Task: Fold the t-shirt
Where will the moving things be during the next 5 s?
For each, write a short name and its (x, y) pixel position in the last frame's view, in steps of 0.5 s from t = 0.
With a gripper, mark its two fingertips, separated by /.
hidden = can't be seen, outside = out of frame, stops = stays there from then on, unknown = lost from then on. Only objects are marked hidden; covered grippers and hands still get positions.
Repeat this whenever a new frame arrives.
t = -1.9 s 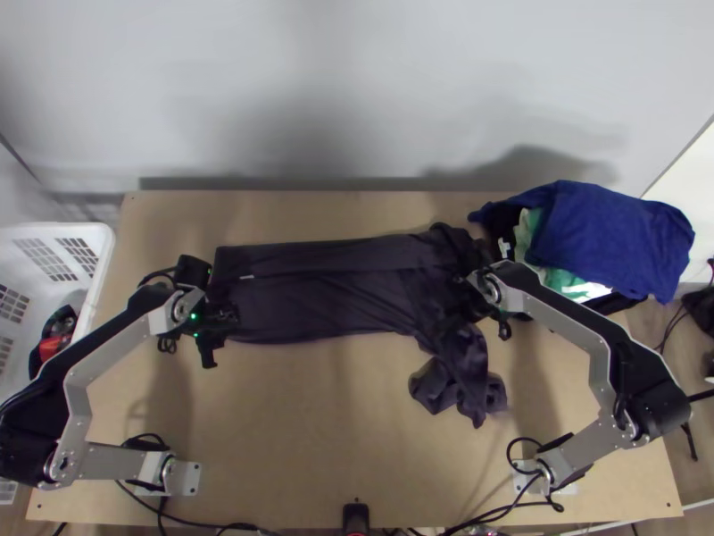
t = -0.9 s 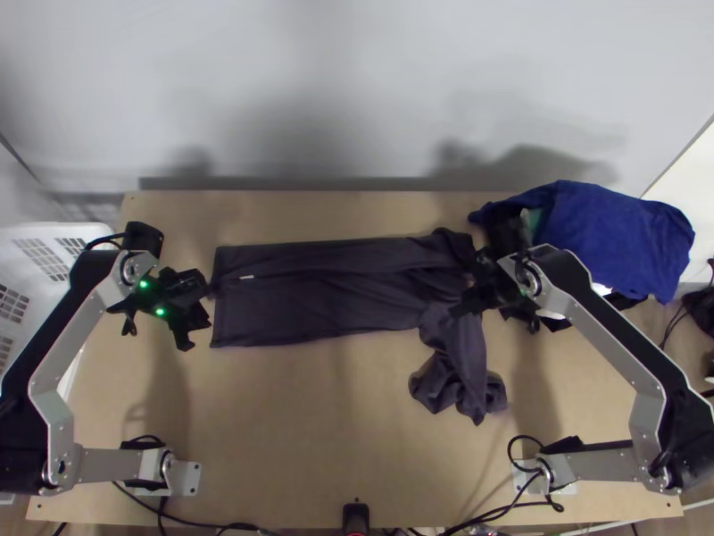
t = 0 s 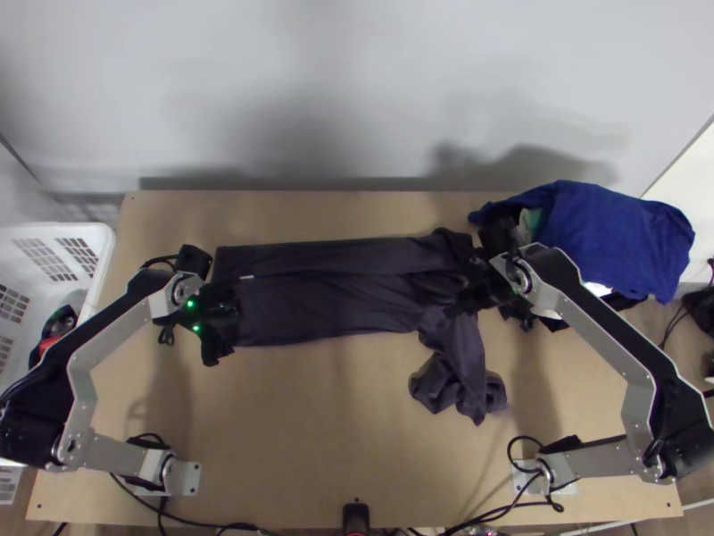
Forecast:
robot's left gripper: (229, 327)/(231, 356) (225, 334)/(226, 348) (222, 343)/(223, 348) (218, 338)/(218, 343) (224, 327)/(228, 356) (229, 331)/(232, 354) (231, 345)/(231, 350) (227, 354)/(227, 354) (223, 348)/(223, 348) (216, 305)/(216, 305) (212, 283)/(212, 283)
robot's right gripper: (456, 305)/(457, 304) (456, 305)/(457, 305) (457, 306)/(457, 306) (455, 316)/(456, 316) (452, 313)/(452, 313) (452, 311)/(452, 311) (452, 311)/(452, 311) (451, 312)/(451, 312) (451, 313)/(451, 313) (447, 293)/(447, 293) (453, 271)/(454, 271)

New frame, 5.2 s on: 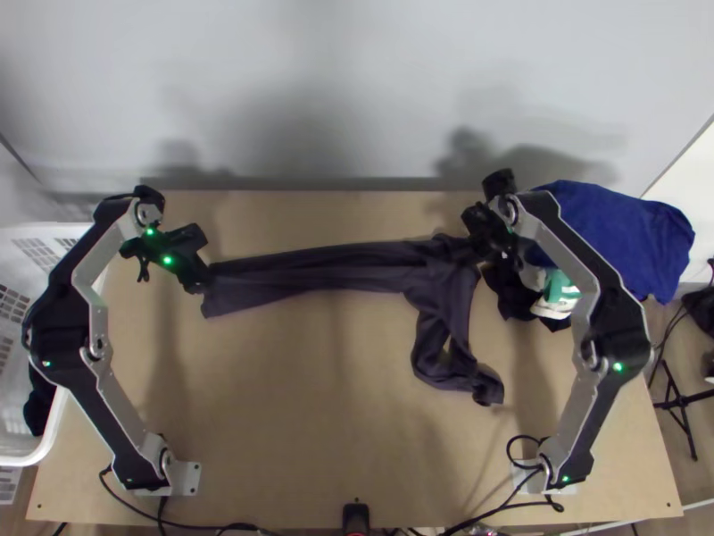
robot's left gripper: (213, 284)/(213, 284) (220, 281)/(228, 297) (203, 269)/(217, 291) (205, 279)/(219, 306) (202, 286)/(217, 316) (198, 288)/(214, 319) (196, 293)/(212, 324) (191, 293)/(208, 324) (189, 291)/(206, 323) (187, 291)/(204, 323) (182, 293)/(201, 324)
robot's right gripper: (457, 264)/(457, 264) (442, 260)/(450, 258) (442, 255)/(474, 244) (447, 306)/(478, 290) (455, 355)/(481, 334) (455, 369)/(480, 346) (452, 363)/(473, 343) (452, 356)/(465, 344) (458, 342)/(458, 342) (434, 313)/(434, 313) (367, 295)/(367, 295)

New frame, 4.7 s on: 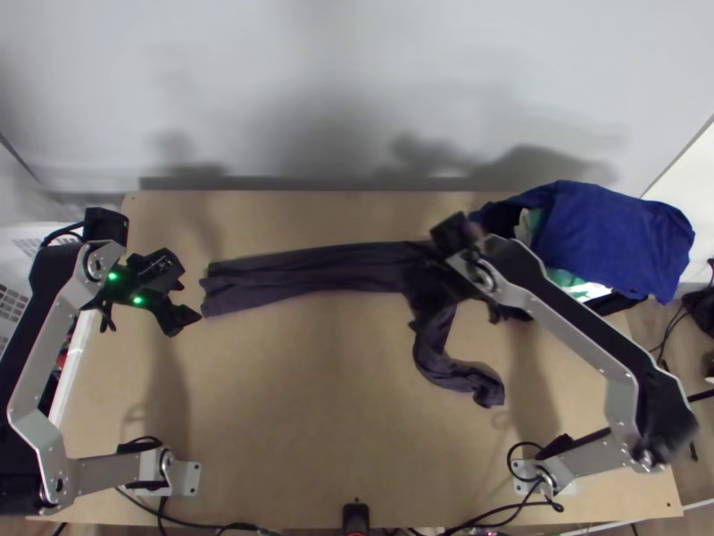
robot's left gripper: (183, 291)/(201, 322) (183, 295)/(202, 326) (181, 298)/(201, 328) (182, 301)/(202, 331) (183, 307)/(202, 337) (182, 310)/(201, 341) (187, 307)/(205, 338) (191, 302)/(209, 334) stops
robot's right gripper: (408, 306)/(408, 306) (343, 287)/(343, 287) (298, 257)/(298, 257) (278, 258)/(278, 258) (263, 282)/(282, 256) (279, 270)/(302, 242) (371, 298)/(395, 271) (451, 375)/(471, 343) (484, 413)/(499, 379) (483, 416)/(497, 385) (484, 403)/(490, 391)

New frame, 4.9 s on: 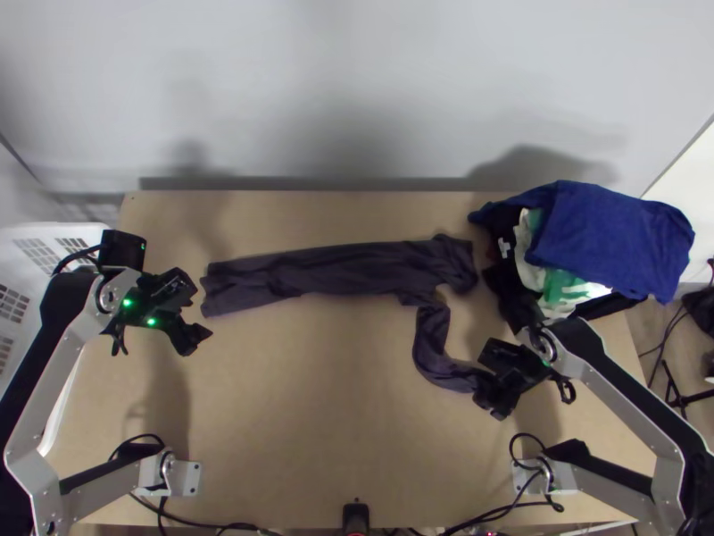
dark purple long-sleeved t-shirt: (361, 286) (361, 285) (359, 283) (351, 280) (340, 278) stops
robot's left gripper: (191, 306)/(212, 338) (191, 307)/(212, 339) (191, 307)/(212, 339) (189, 306)/(210, 338) (187, 301)/(208, 333) (187, 300)/(208, 331) (187, 302)/(208, 334) (186, 304)/(208, 336) (189, 310)/(210, 330) (191, 291)/(210, 294) (195, 298)/(210, 294)
robot's right gripper: (483, 406)/(492, 388) (485, 394)/(485, 394) (465, 367)/(465, 367) (385, 297)/(386, 297) (296, 261)/(296, 261) (231, 271)/(231, 271) (213, 292)/(217, 284) (221, 306)/(240, 271) (264, 282)/(288, 244) (346, 272)/(376, 233) (383, 274)/(415, 234)

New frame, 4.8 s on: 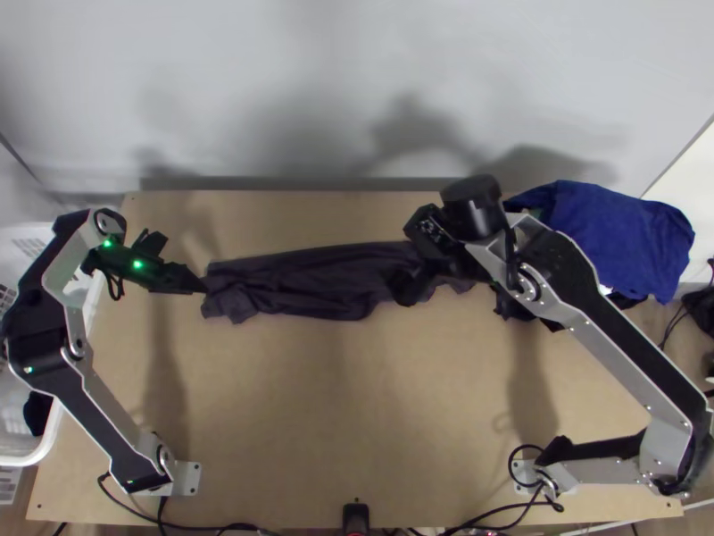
dark purple long-sleeved t-shirt: (337, 280) (337, 280) (337, 280) (340, 280) (344, 280) (349, 280) (350, 280) (340, 281) (330, 282) (339, 281) (372, 279)
robot's left gripper: (192, 295)/(209, 292) (198, 300)/(214, 295) (207, 300)/(222, 296) (229, 299)/(244, 295) (247, 299)/(259, 293) (267, 299)/(274, 296) (265, 296)/(266, 295) (232, 292)/(232, 291) (203, 294)/(204, 293) (289, 267)/(290, 268) (394, 284)/(395, 284)
robot's right gripper: (375, 273)/(406, 234) (387, 273)/(419, 232) (387, 272)/(420, 231) (387, 272)/(420, 232) (388, 273)/(420, 233) (389, 274)/(421, 234) (391, 275)/(423, 235) (393, 276)/(425, 237) (394, 279)/(426, 240) (431, 265)/(469, 231) (514, 290)/(561, 271)

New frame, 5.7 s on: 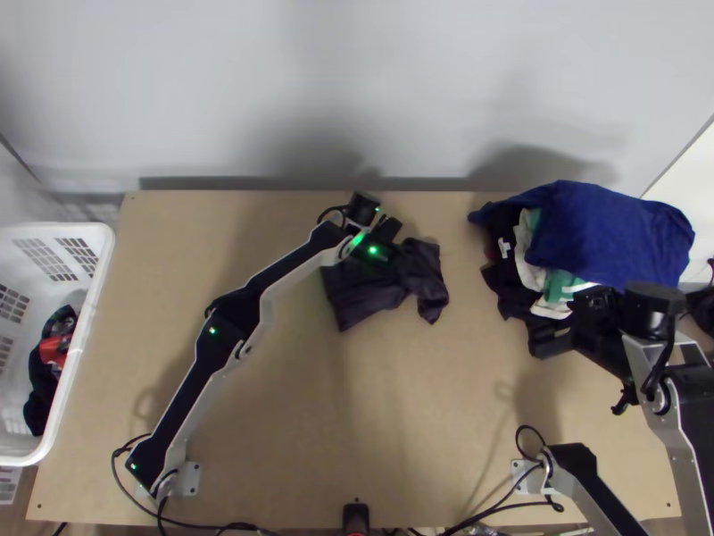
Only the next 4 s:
robot's left gripper: (424, 279)/(435, 283) (399, 273)/(410, 267) (353, 275)/(363, 267) (297, 265)/(305, 266) (260, 283)/(270, 306) (217, 293)/(238, 322) (196, 297)/(222, 325) (181, 296)/(209, 322) (174, 295)/(204, 322)
robot's right gripper: (520, 318)/(566, 303) (518, 320)/(564, 305) (512, 323)/(557, 306) (466, 332)/(501, 304) (402, 341)/(425, 304) (370, 361)/(377, 321) (360, 349)/(364, 310) (356, 327)/(358, 290) (348, 305)/(348, 269)

